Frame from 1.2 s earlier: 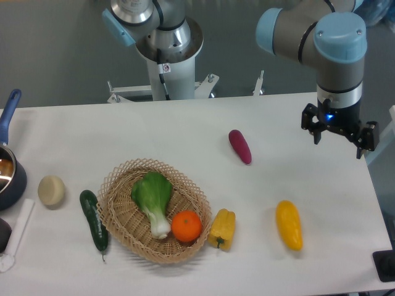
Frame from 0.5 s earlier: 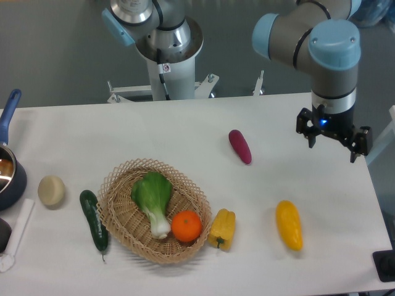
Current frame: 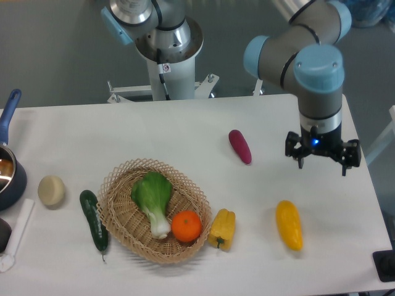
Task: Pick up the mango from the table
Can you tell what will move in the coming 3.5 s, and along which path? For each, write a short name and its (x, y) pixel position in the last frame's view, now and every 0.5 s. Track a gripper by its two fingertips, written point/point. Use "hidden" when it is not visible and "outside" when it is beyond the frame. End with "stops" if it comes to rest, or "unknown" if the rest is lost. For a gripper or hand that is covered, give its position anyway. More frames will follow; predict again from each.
yellow mango: (289, 225) (289, 225) (289, 225) (289, 225) (289, 225) (289, 223) (290, 218) (291, 212)
gripper: (343, 171)/(304, 165) (322, 197)/(284, 195) (321, 217)/(285, 218) (313, 222)/(278, 223) (310, 222)/(275, 223) (305, 221)/(277, 222) (310, 219)/(292, 218) (305, 208)/(283, 206)

